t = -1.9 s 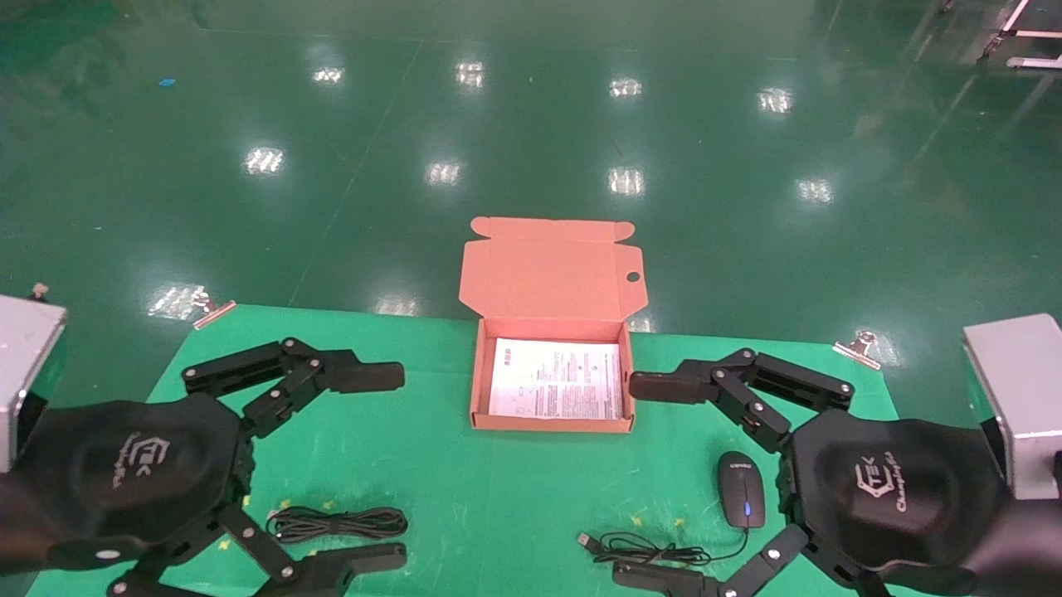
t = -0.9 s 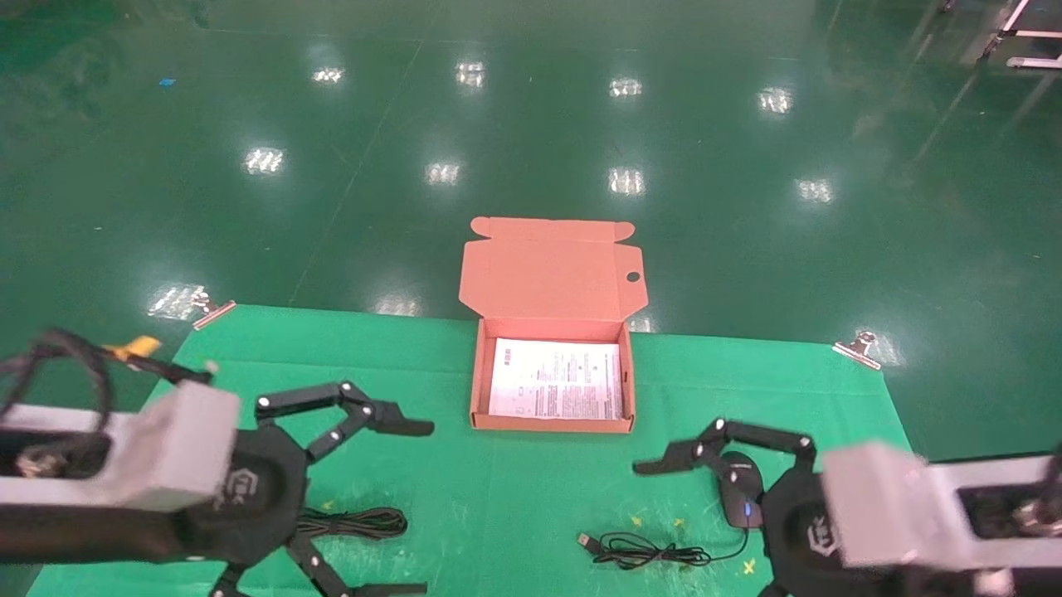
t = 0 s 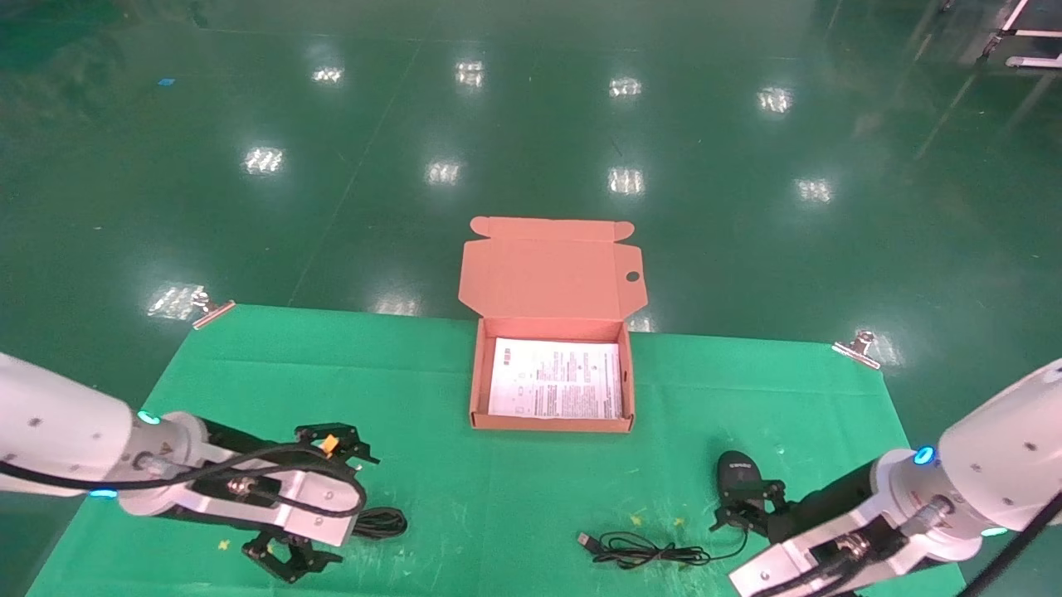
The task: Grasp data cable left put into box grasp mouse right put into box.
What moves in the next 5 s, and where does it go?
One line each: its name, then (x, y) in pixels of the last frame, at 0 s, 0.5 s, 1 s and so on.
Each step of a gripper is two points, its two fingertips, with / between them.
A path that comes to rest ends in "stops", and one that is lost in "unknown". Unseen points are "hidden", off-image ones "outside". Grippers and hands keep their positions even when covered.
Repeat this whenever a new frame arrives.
black coiled data cable: (337, 524) (337, 524) (337, 524) (337, 524) (337, 524) (337, 523) (339, 518) (340, 507) (344, 369) (383, 258) (405, 201)
black wired mouse: (740, 491) (740, 491) (740, 491) (740, 491) (740, 491) (740, 491) (740, 491) (739, 483) (723, 391) (639, 286) (583, 223)
robot's left gripper: (336, 561)/(369, 484) (320, 560)/(341, 488) (333, 564)/(341, 496) (331, 562)/(338, 496) (330, 561)/(336, 497) (334, 554)/(339, 504) (338, 540)/(340, 520) (342, 509)/(343, 501) (351, 371)/(352, 365) (392, 249)/(392, 243) (392, 198)/(392, 192)
robot's right gripper: outside/(720, 552) outside/(715, 534) outside/(686, 532) (693, 588)/(673, 520) (690, 583)/(671, 517) (686, 576)/(671, 526) (679, 561)/(673, 541) (692, 525)/(691, 520) (699, 323)/(699, 319) (602, 158)/(602, 154) (556, 122)/(556, 117)

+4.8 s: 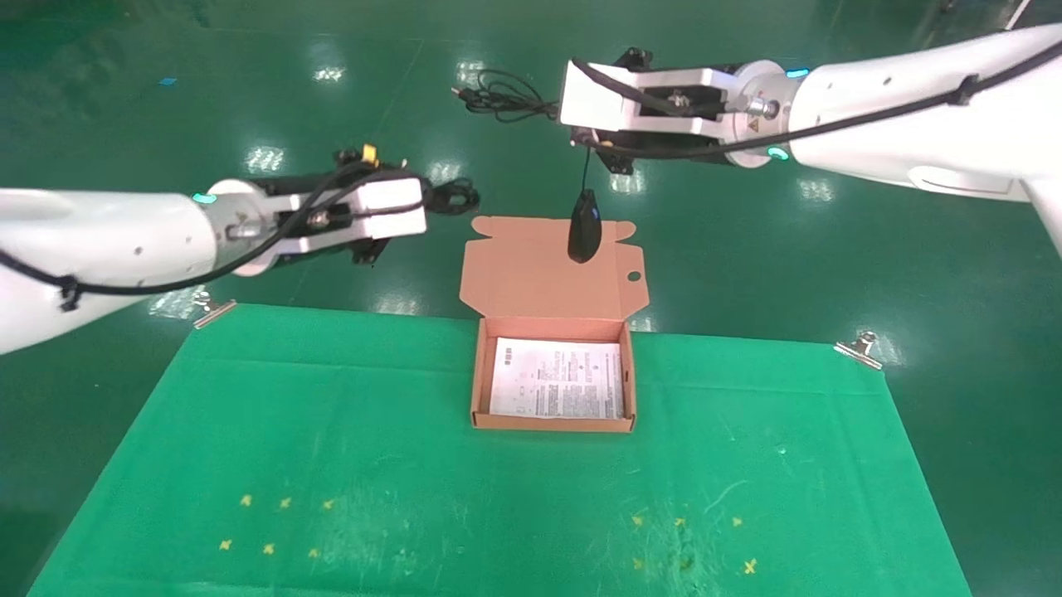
black coiled data cable: (408, 202) (400, 199) (394, 269) (356, 307) (339, 319) (337, 320) (337, 320) (400, 335) (467, 352) (528, 365) (556, 368)
black wired mouse: (584, 227) (583, 218) (567, 282) (549, 328) (511, 367) (507, 384) (517, 394) stops
robot's left gripper: (395, 210)/(394, 203) (393, 216)/(392, 209) (388, 274)/(388, 268) (356, 315)/(355, 309) (331, 331)/(331, 325) (331, 331)/(331, 325) (341, 332)/(341, 326) (411, 341)/(411, 335) (485, 358)/(485, 353) (530, 379)/(531, 374) (549, 380)/(550, 374)
robot's right gripper: (567, 127)/(568, 122) (554, 135)/(555, 130) (550, 194)/(550, 190) (529, 249)/(529, 245) (505, 302)/(506, 298) (551, 358)/(552, 355) (560, 375)/(561, 371) (594, 361)/(598, 346) (674, 334)/(686, 294) (729, 340)/(749, 278) (747, 342)/(771, 274)

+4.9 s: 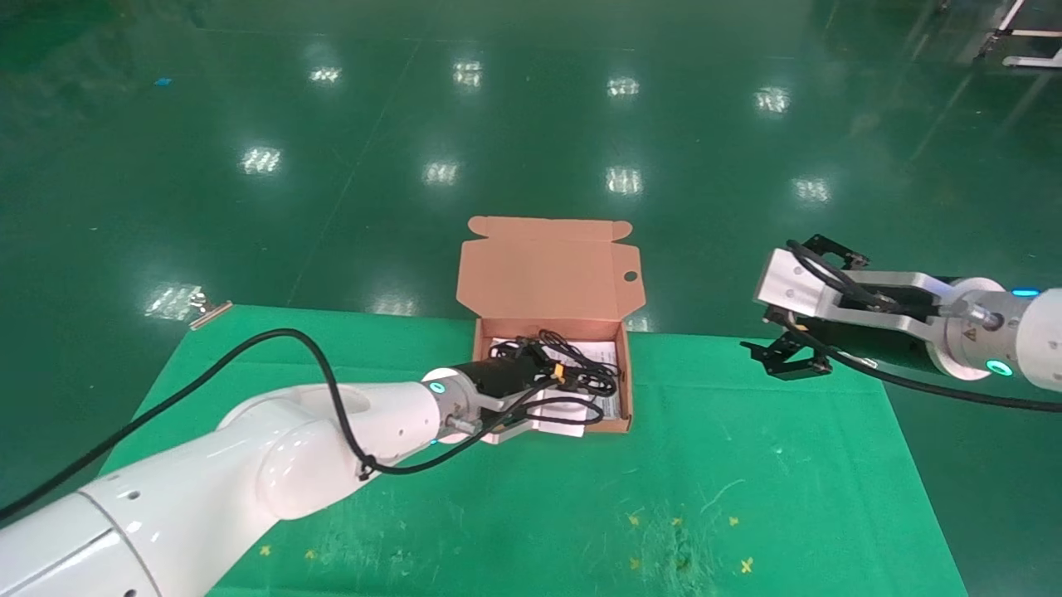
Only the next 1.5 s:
robot's left gripper: (549, 380)/(551, 374) (537, 361)/(539, 347) (513, 340)/(511, 302) (506, 400)/(492, 342)
robot's right gripper: (746, 342)/(769, 274) (749, 326)/(772, 257) (749, 290)/(767, 216) (709, 364)/(728, 292)

